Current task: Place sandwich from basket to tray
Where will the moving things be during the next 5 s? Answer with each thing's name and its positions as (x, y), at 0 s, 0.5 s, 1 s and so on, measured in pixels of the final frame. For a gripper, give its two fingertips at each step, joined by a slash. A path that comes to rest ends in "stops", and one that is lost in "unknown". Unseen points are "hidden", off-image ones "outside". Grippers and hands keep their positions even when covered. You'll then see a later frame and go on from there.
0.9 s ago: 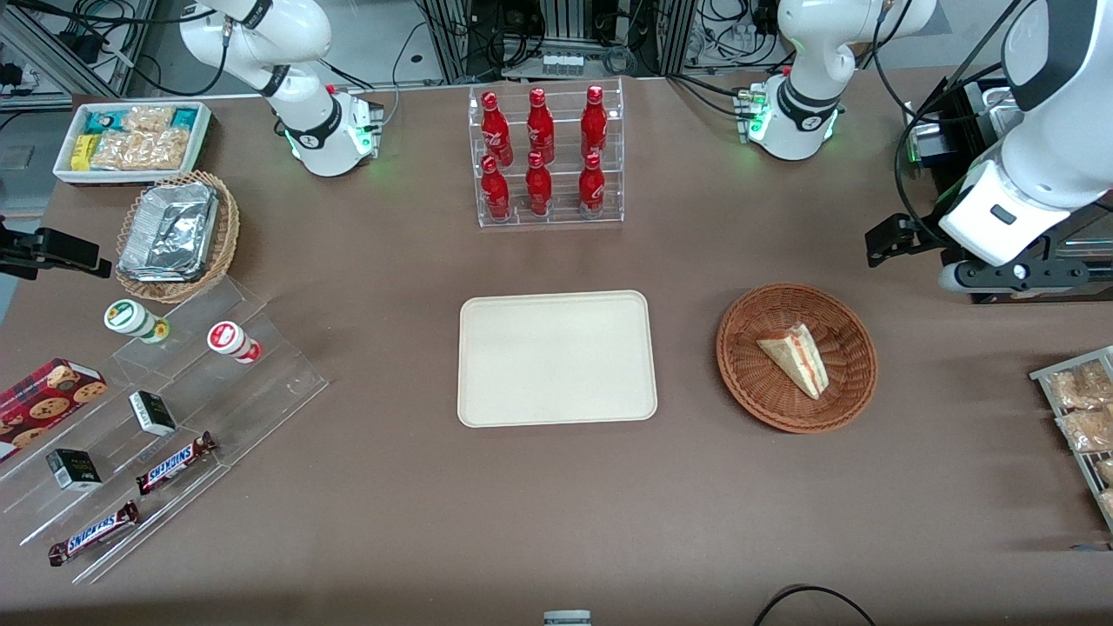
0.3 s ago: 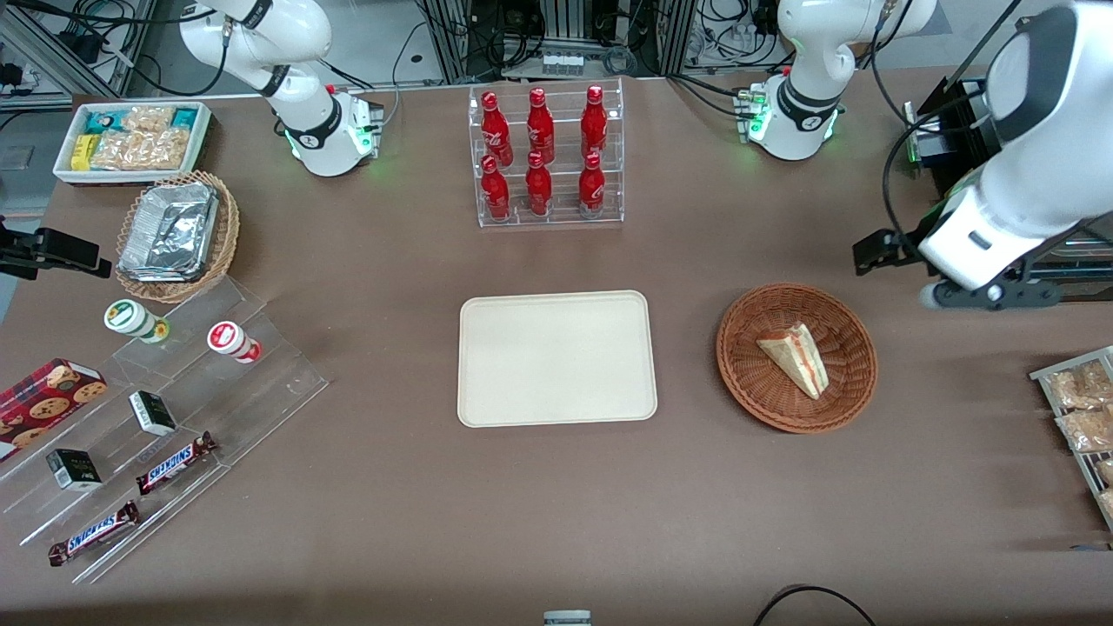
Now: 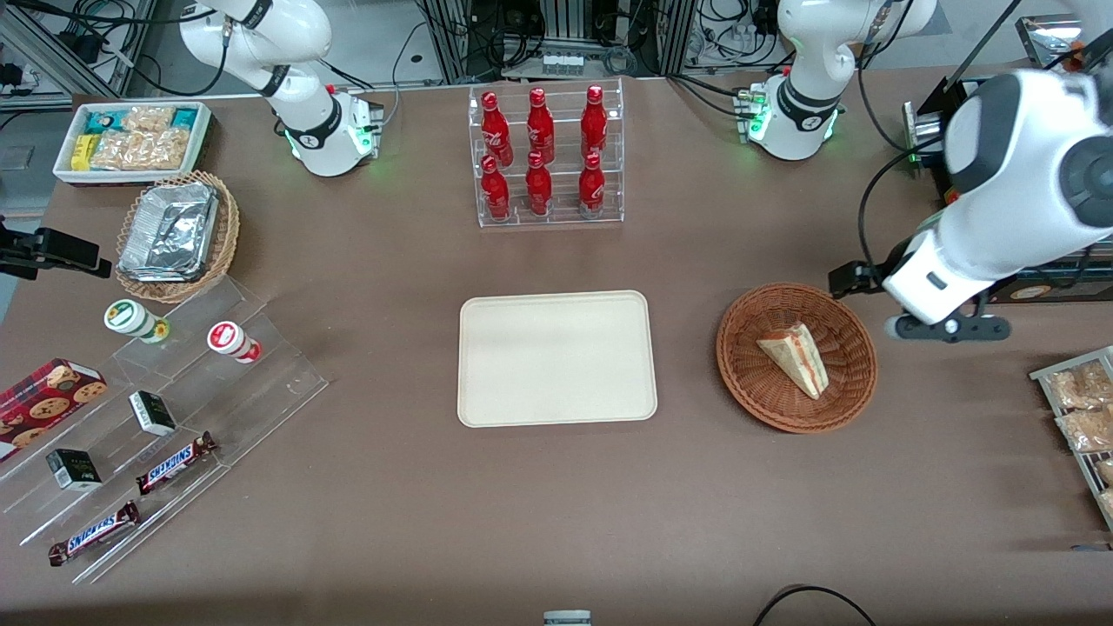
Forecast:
triangular sandwich: (796, 358) (796, 358) (796, 358) (796, 358) (796, 358) (796, 358) (802, 365) (752, 366) (665, 367) (607, 359) (568, 356)
gripper: (837, 294)/(898, 294) (809, 317)/(864, 317) (801, 334)/(848, 321) (796, 346)/(827, 315) (783, 348)/(812, 317) (777, 353)/(803, 325) (792, 350)/(803, 340) (758, 351)/(765, 347) (658, 343)/(666, 340) (582, 329)/(589, 327) (561, 336)/(568, 333)

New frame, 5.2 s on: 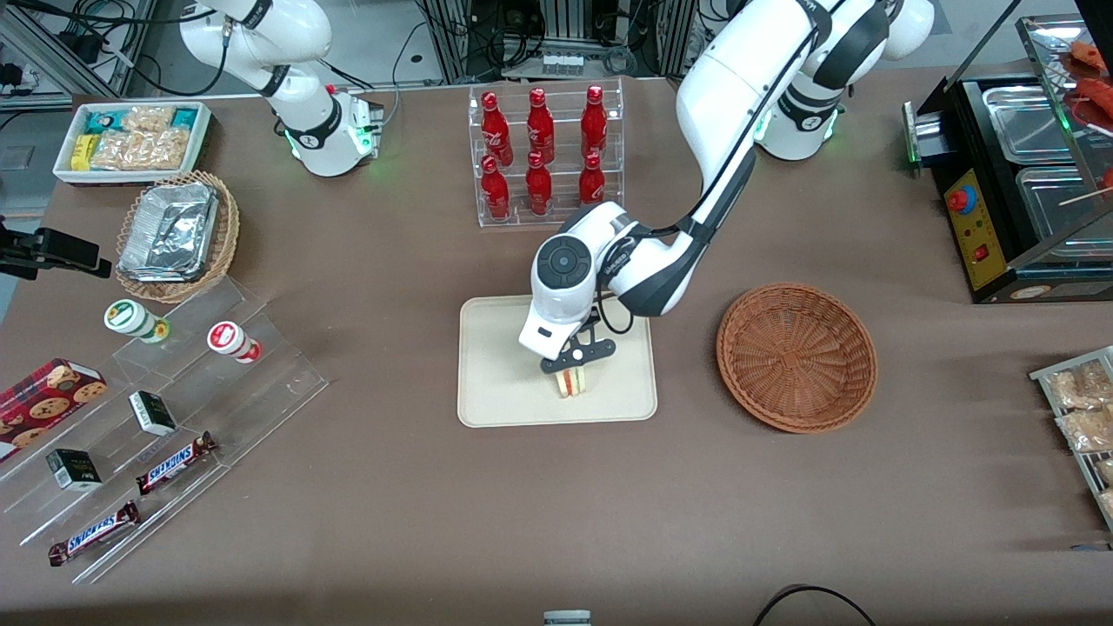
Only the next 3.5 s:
gripper: (559, 339)/(566, 337) (551, 345)/(568, 340) (534, 345)/(580, 330) (544, 333)/(596, 316) (603, 350)/(657, 329) (681, 354)/(739, 339) (775, 337)/(836, 329) (865, 284)/(932, 284)

